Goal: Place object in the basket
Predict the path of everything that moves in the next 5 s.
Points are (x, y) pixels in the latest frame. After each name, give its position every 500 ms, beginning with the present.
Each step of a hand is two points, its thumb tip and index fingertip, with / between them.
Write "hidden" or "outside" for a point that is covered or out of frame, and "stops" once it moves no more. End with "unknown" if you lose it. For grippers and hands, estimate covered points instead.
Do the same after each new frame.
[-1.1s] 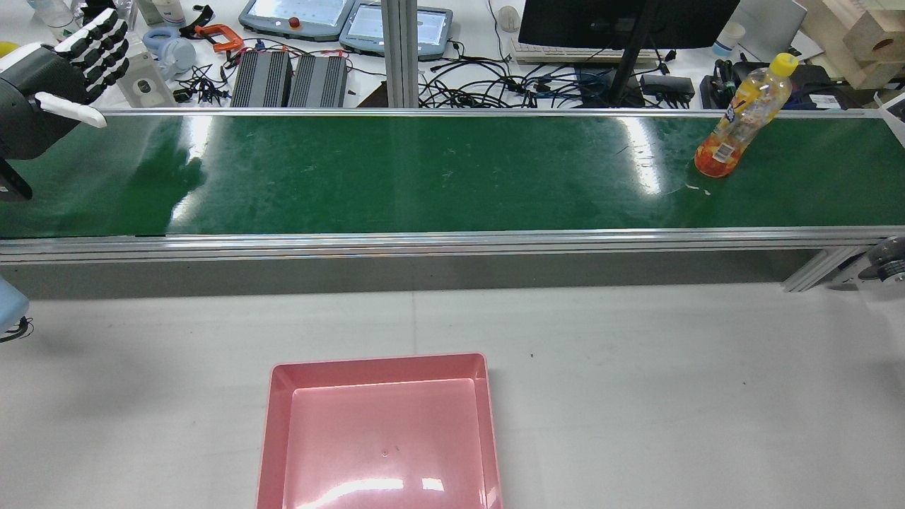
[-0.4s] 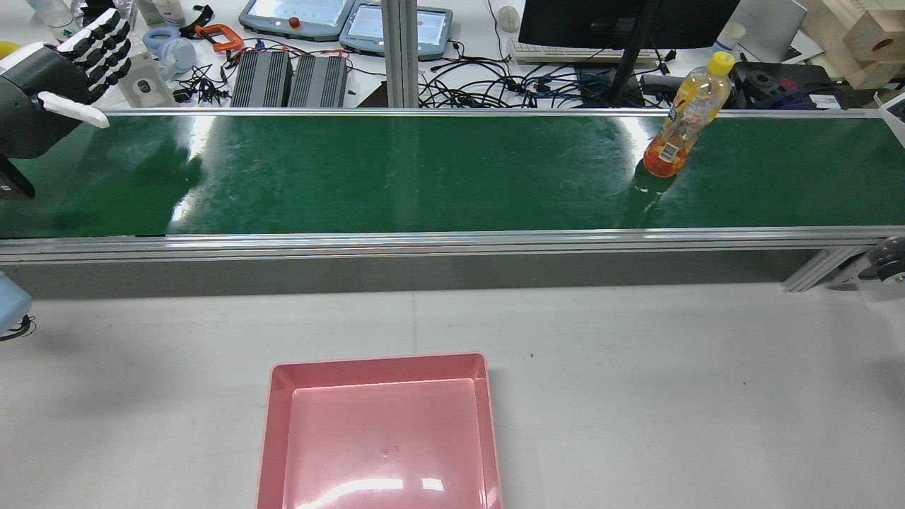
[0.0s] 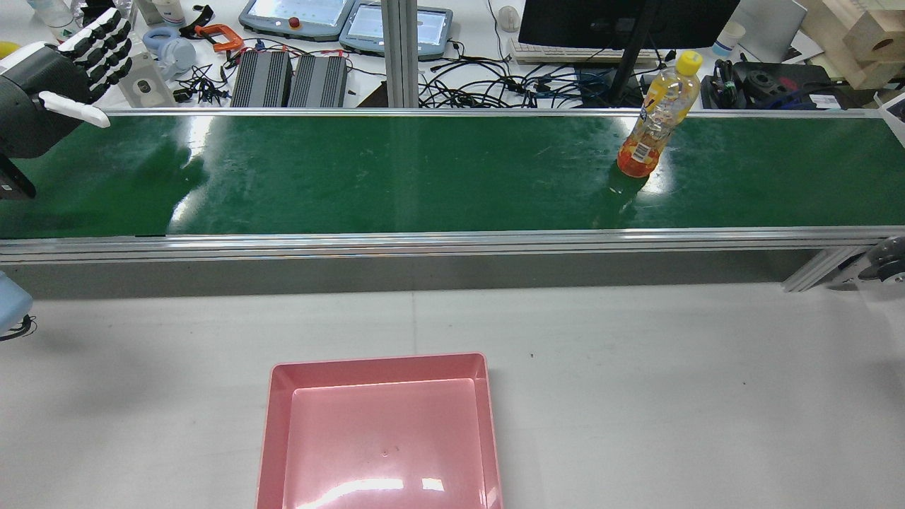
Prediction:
orange drink bottle with yellow cap: (659, 117) (618, 117) (578, 117) (539, 117) (496, 116) (452, 116) (409, 115) (367, 115) (323, 115) (279, 114) (236, 113)
black and white robot hand: (107, 123)/(116, 11) (108, 123)/(116, 10) (113, 126)/(121, 13) (118, 124)/(127, 11) (120, 122)/(129, 8) (119, 119)/(128, 5) (128, 123)/(133, 9) (149, 129)/(148, 16) (167, 132)/(172, 21) (181, 134)/(195, 21) (188, 129)/(204, 11)

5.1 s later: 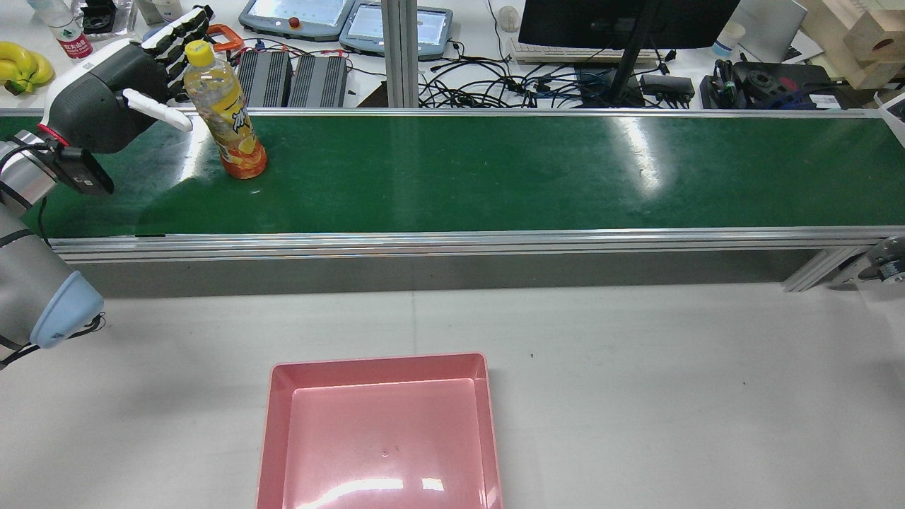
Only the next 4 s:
orange drink bottle with yellow cap: (225, 113) (186, 110) (166, 107) (177, 101) (247, 144) (323, 226) (370, 303) (394, 357) (369, 382)
black and white robot hand: (190, 127)/(206, 9) (198, 122)/(218, 25) (182, 110)/(205, 53) (184, 95)/(210, 63) (251, 139)/(286, 110) (327, 229)/(365, 200) (375, 316)/(414, 287) (399, 376)/(445, 339) (356, 454)/(458, 345)

